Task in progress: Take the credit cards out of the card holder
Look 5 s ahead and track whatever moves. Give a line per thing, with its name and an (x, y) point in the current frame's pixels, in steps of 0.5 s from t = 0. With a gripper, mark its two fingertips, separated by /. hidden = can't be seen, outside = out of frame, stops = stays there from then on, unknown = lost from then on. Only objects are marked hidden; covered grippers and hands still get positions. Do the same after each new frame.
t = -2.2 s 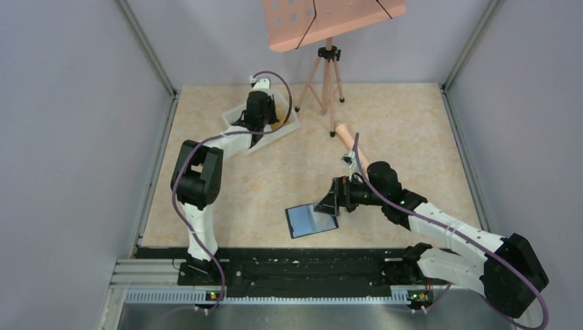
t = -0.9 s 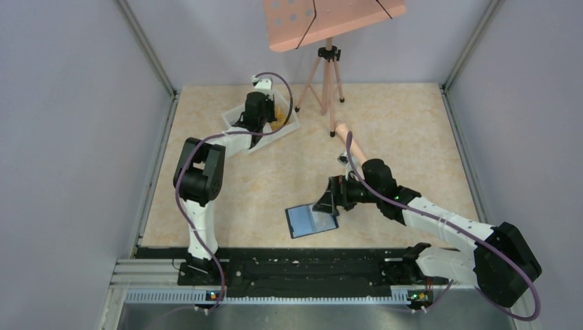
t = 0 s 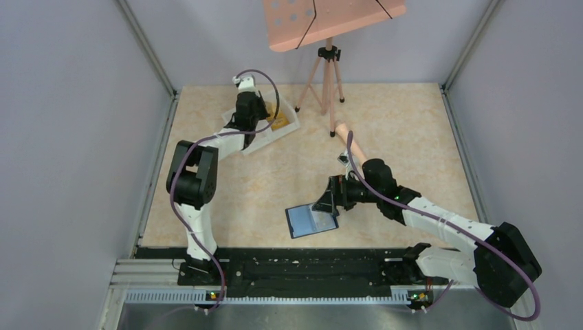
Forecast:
robot's left gripper: (264, 104)/(264, 104) (269, 108)/(269, 108) (274, 112)/(274, 112) (273, 111)/(273, 111) (272, 109)/(272, 109) (271, 109)/(271, 109) (265, 103)/(265, 103) (260, 103)/(260, 103) stops

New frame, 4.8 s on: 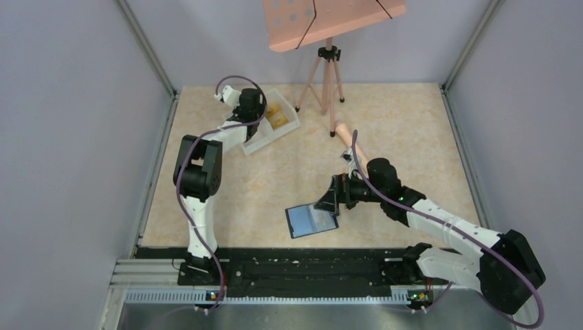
robot's left gripper: (257, 105)/(257, 105) (255, 106)/(256, 104) (253, 104)/(255, 101) (249, 103)/(252, 99) (256, 143)/(260, 141) (282, 210)/(286, 209) (297, 214)/(301, 213) (305, 220)/(311, 219) (312, 216)/(317, 215) (314, 215)/(314, 215) (309, 216)/(309, 216)
robot's right gripper: (315, 205)/(328, 199) (315, 205)/(328, 199) (315, 205)/(328, 199) (315, 203)/(329, 199) (322, 202)/(330, 202) (325, 210)/(329, 210) (325, 215)/(328, 215) stops

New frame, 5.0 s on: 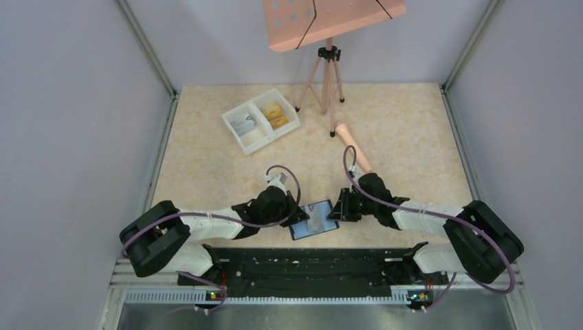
silver credit card: (313, 218) (303, 217) (310, 217) (316, 229) (312, 217) (308, 204) (306, 193) (307, 186) (308, 185) (288, 165) (250, 128)
robot's left gripper: (308, 216)/(308, 216) (297, 214)/(297, 214) (304, 214)/(304, 214) (311, 225)/(311, 225) (312, 225)/(312, 225) (287, 192)/(296, 193) (290, 187)/(296, 185) (294, 187)/(297, 185) (296, 185)/(296, 185) (290, 180)/(290, 180) (243, 130)/(243, 130)
robot's right gripper: (328, 217)/(330, 217) (328, 218)/(330, 218) (318, 205)/(321, 202) (319, 215)/(320, 213) (319, 216)/(319, 216) (314, 199)/(314, 199) (314, 178)/(314, 178) (318, 175)/(318, 175) (320, 174)/(320, 174) (321, 177)/(323, 178) (322, 180)/(332, 185)

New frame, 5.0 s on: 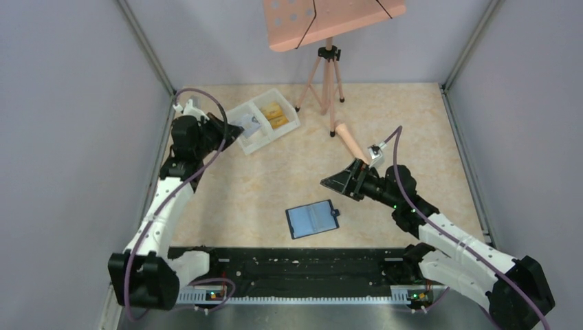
robot's left gripper: (241, 129)/(241, 129) (233, 119)/(233, 119) (237, 121)/(237, 121) (235, 117)/(235, 117) (234, 119)/(234, 119) (233, 119)/(233, 119) (232, 118)/(233, 117) (231, 116)/(232, 115) (228, 108)/(231, 105) (237, 113)/(239, 111) (250, 132)/(250, 132)

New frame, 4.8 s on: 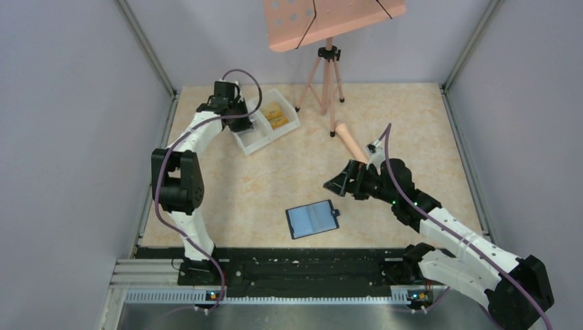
robot's left gripper: (251, 128)/(251, 128) (249, 135)/(249, 135) (248, 133)/(248, 133) (247, 130)/(247, 130) (246, 127)/(246, 127) (248, 124)/(248, 124) (276, 168)/(277, 167) (290, 214)/(292, 214) (292, 221)/(293, 220) stops
robot's right gripper: (325, 184)/(341, 186) (325, 184)/(341, 186) (325, 184)/(342, 185) (326, 183)/(342, 185) (326, 184)/(343, 186) (328, 188)/(345, 190) (330, 199)/(337, 201) (319, 215)/(328, 216) (320, 214)/(331, 215) (318, 213)/(330, 215) (314, 214)/(325, 217)

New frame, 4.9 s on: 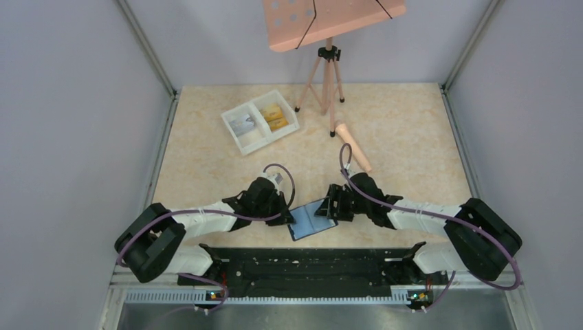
robot's right gripper: (314, 214)/(326, 217) (306, 216)/(315, 219) (303, 218)/(308, 219) (298, 227)/(305, 228) (308, 213)/(317, 213) (324, 215)/(335, 215) (324, 217)/(335, 217) (323, 218)/(328, 218) (317, 218)/(321, 218) (311, 221)/(316, 221) (310, 219)/(317, 219)

